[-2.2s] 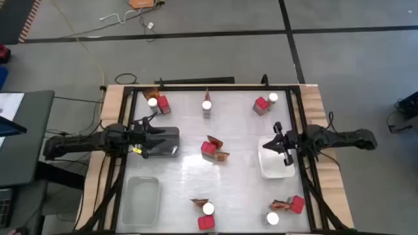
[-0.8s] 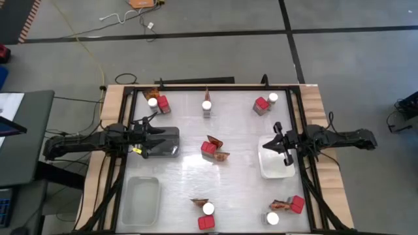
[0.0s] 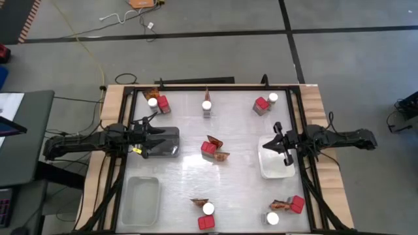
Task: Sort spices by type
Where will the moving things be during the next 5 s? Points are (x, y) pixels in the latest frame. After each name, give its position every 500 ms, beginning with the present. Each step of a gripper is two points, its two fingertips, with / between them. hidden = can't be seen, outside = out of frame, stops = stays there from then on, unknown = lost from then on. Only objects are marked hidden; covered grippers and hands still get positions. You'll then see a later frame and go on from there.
robot's right gripper: (263, 147)/(262, 146) (263, 147)/(262, 146) (262, 145)/(262, 144) (262, 145)/(262, 144) (263, 139)/(263, 138) (262, 116)/(263, 115) (262, 116)/(268, 112) (253, 114)/(265, 107) (252, 104)/(262, 96) (256, 105)/(264, 98) (258, 109)/(265, 102)

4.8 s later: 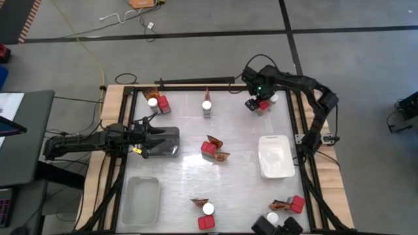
red-lidded spice jar: (261, 106) (265, 113) (268, 119) (273, 127) (281, 142) (277, 147) (274, 149) (274, 149) (275, 150) (275, 150) hidden
robot's right gripper: (257, 109)/(266, 101) (259, 109)/(265, 103) (258, 112)/(264, 105) (280, 130)/(282, 121) (286, 142)/(287, 132) (284, 146)/(284, 137) (282, 144)/(282, 138) (282, 146)/(284, 140) (280, 148)/(286, 140) (279, 150)/(287, 144) (272, 153)/(284, 145)

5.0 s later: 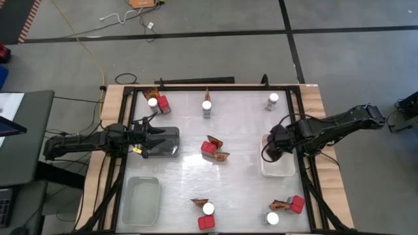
red-lidded spice jar: hidden hidden hidden hidden hidden (268, 143) (265, 137) (261, 130) (257, 123) (254, 118) (252, 114)
robot's left gripper: (166, 133)/(166, 140) (166, 133)/(166, 140) (166, 133)/(166, 140) (166, 133)/(166, 140) (166, 133)/(166, 140) (166, 133)/(166, 140) (165, 131)/(165, 138) (167, 123)/(168, 126) (203, 107)/(207, 111) (241, 108)/(245, 113) (244, 106)/(250, 113)
robot's right gripper: (272, 153)/(284, 145) (272, 155)/(284, 147) (269, 155)/(281, 146) (269, 156)/(280, 147) (267, 157)/(278, 147) (269, 154)/(279, 147) (268, 144)/(278, 138) (257, 133)/(269, 125) (255, 126)/(266, 117) (250, 124)/(261, 113) (249, 121)/(260, 110)

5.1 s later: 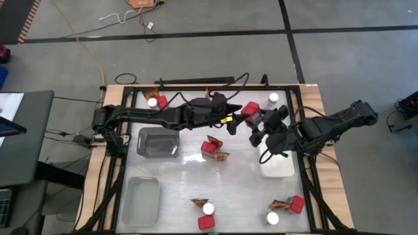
red-lidded spice jar: (252, 114) (243, 112) (242, 112) (242, 113) (241, 111) (235, 120) (231, 126) stops
robot's left gripper: (243, 106)/(249, 114) (241, 104)/(248, 113) (240, 105)/(246, 111) (241, 106)/(246, 112) (240, 102)/(245, 108) (236, 115)/(238, 125) (235, 122)/(234, 131) (234, 121)/(233, 130) (234, 122)/(233, 131) (236, 123)/(235, 132) (236, 124)/(235, 134)
robot's right gripper: (247, 120)/(258, 110) (238, 120)/(249, 108) (238, 121)/(249, 108) (237, 123)/(250, 108) (242, 125)/(254, 110) (258, 142)/(265, 124) (240, 136)/(243, 117) (235, 136)/(236, 118) (235, 131)/(236, 115) (235, 133)/(236, 118) (236, 132)/(236, 121)

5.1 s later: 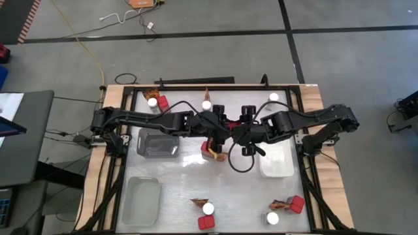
red-lidded spice jar: (230, 127) (242, 130) (255, 134) (267, 139) (277, 149) stops
robot's left gripper: (236, 124)/(235, 134) (236, 122)/(235, 136) (236, 120)/(237, 134) (234, 115)/(238, 129) (220, 115)/(225, 127) (215, 118)/(220, 129) stops
robot's right gripper: (236, 132)/(236, 121) (244, 133)/(244, 122) (267, 140)/(269, 128) (272, 146)/(274, 134) (283, 154)/(284, 143) stops

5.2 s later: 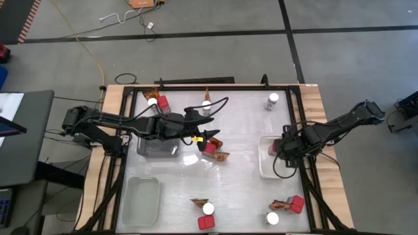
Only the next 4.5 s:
robot's right gripper: (283, 154)/(282, 142) (286, 155)/(285, 140) (283, 154)/(284, 138) (279, 165)/(280, 150) (281, 168)/(283, 153) (281, 169)/(284, 154) (280, 167)/(283, 152) stops

